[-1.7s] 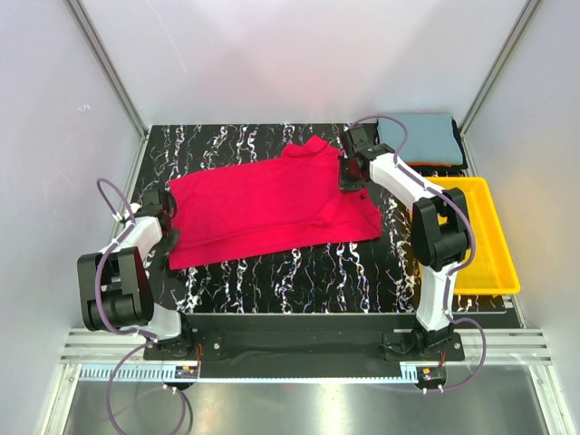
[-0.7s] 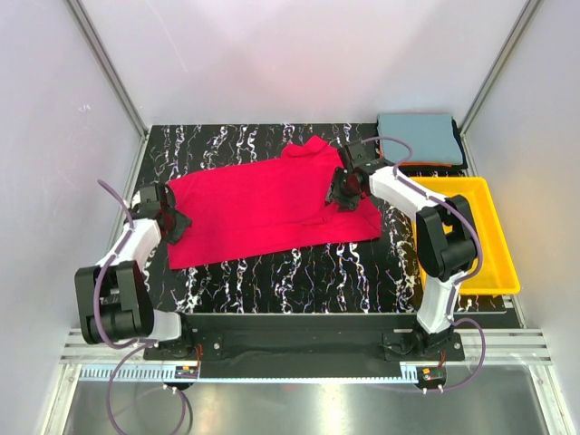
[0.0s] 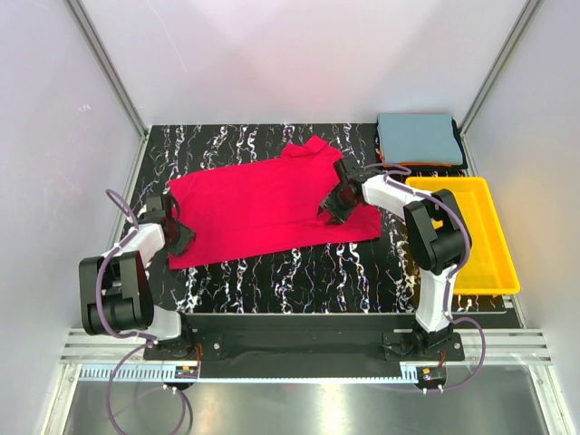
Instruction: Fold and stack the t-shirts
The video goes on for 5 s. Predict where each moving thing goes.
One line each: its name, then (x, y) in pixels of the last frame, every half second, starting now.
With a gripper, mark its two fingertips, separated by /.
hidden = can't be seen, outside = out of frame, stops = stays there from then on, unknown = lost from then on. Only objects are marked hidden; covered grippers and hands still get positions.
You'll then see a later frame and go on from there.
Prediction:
left gripper: (179, 256)/(195, 236) (179, 255)/(195, 235) (179, 255)/(195, 234) (177, 253)/(194, 232) (166, 241)/(183, 220) (164, 238)/(180, 217) (164, 239)/(182, 217) (174, 253)/(189, 234) (168, 244)/(184, 223) (243, 213)/(235, 189) (288, 213)/(277, 185)
right gripper: (328, 223)/(317, 215) (318, 216)/(311, 204) (308, 209)/(305, 193) (303, 205)/(304, 187) (335, 226)/(337, 211) (354, 244)/(356, 229) (354, 241)/(358, 227) (353, 238)/(356, 226) (355, 233)/(358, 220) (340, 212)/(342, 190) (329, 196)/(330, 169)

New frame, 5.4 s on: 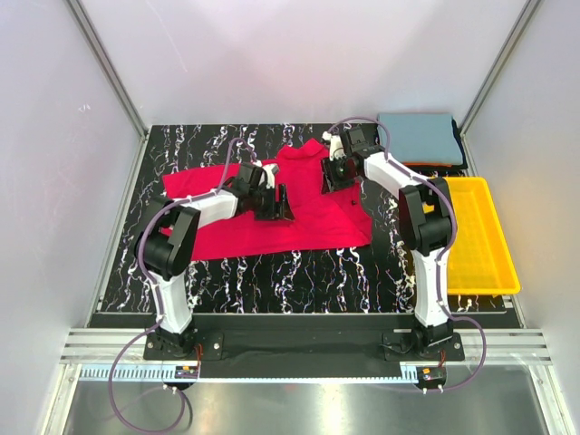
left gripper: (294, 218)/(285, 189) (293, 214)/(285, 187) (289, 211)/(285, 202) (287, 213)/(285, 209) (285, 212)/(283, 209) (283, 213)/(281, 209) (281, 212)/(279, 208) (279, 210)/(275, 197) (263, 195)/(253, 175) (229, 192)/(216, 172) (195, 182)/(184, 165)
right gripper: (323, 193)/(323, 165) (324, 194)/(323, 167) (323, 193)/(323, 176) (325, 192)/(325, 187) (323, 188)/(323, 183) (321, 183)/(321, 179) (318, 180)/(318, 176) (327, 187)/(325, 168) (350, 232)/(348, 211) (359, 229)/(356, 212) (351, 167)/(344, 155)

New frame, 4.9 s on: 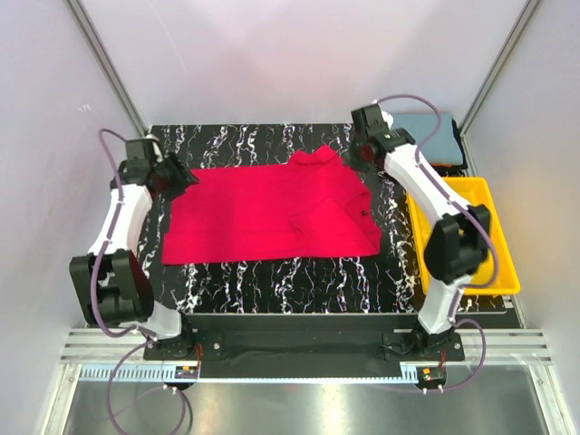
left gripper: (198, 182)/(184, 165) (182, 180)/(186, 165) (174, 178)/(187, 164) (173, 180)/(186, 166) (172, 180)/(184, 167) (162, 177)/(171, 165) (167, 173)/(172, 168) (172, 173)/(175, 171) (173, 175)/(176, 173) (172, 179)/(175, 176) (171, 190)/(173, 187)
right gripper: (353, 169)/(345, 157) (347, 157)/(338, 146) (349, 146)/(341, 136) (342, 155)/(331, 145) (342, 157)/(330, 147) (341, 155)/(333, 148) (335, 147)/(331, 142) (334, 140)/(332, 137) (338, 136)/(336, 133) (348, 149)/(346, 146) (359, 175)/(357, 173)

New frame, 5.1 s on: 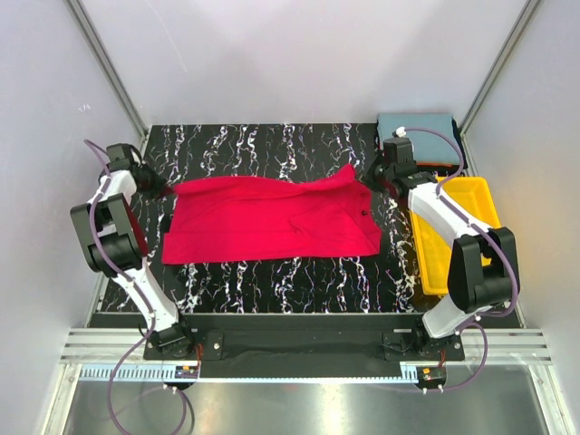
left gripper: (171, 192)/(173, 189) (159, 198)/(161, 195) (164, 212)/(167, 209) (162, 217)/(165, 214) (153, 218)/(163, 209) (167, 225)/(181, 213) (167, 226)/(179, 214) (167, 222)/(176, 213) (167, 220)/(176, 211) (186, 214)/(197, 207) (191, 214)/(203, 207)
right gripper: (361, 181)/(359, 179) (352, 194)/(350, 191) (356, 196)/(354, 193) (354, 213)/(352, 210) (357, 225)/(351, 219) (344, 217)/(335, 211) (318, 208)/(327, 185) (308, 213)/(315, 186) (306, 215)/(313, 186) (306, 216)/(311, 187) (296, 232)/(299, 201)

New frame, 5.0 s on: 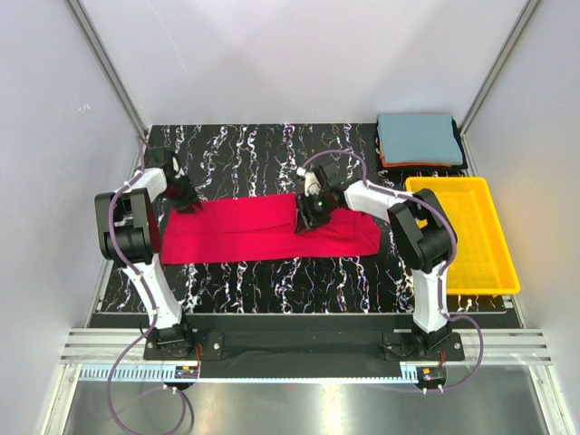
left gripper: (190, 214)/(203, 208) (197, 212)/(210, 206) (290, 213)/(280, 188) (302, 225)/(293, 198) (307, 234)/(299, 208) (303, 236)/(299, 223) (301, 236)/(299, 231) (297, 236)/(296, 233) (296, 232)/(295, 229) (294, 235)/(293, 231) (292, 237)/(291, 233)
right gripper: (295, 232)/(298, 201) (306, 227)/(309, 198) (355, 219)/(359, 200) (354, 229)/(359, 207) (353, 236)/(358, 212) (352, 235)/(356, 220) (352, 231)/(355, 225) (356, 234)/(358, 231) (348, 238)/(350, 235) (347, 242)/(349, 238) (345, 246)/(347, 242)

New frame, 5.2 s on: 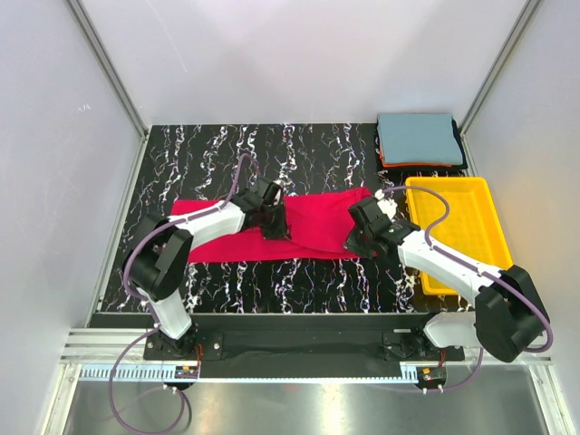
left gripper: (291, 238)/(290, 235) (290, 238)/(289, 234) (289, 240)/(288, 236) (289, 239)/(290, 232) (290, 219)/(297, 213) (293, 211)/(303, 208) (298, 221)/(309, 222) (305, 214)/(316, 216) (311, 219)/(317, 221) stops
right gripper: (344, 247)/(346, 244) (340, 251)/(342, 247) (340, 252)/(343, 245) (343, 244)/(347, 233) (348, 232)/(353, 220) (352, 228)/(357, 215) (352, 235)/(358, 223) (352, 234)/(357, 223) (352, 236)/(356, 226) (351, 235)/(354, 228) (350, 234)/(353, 229)

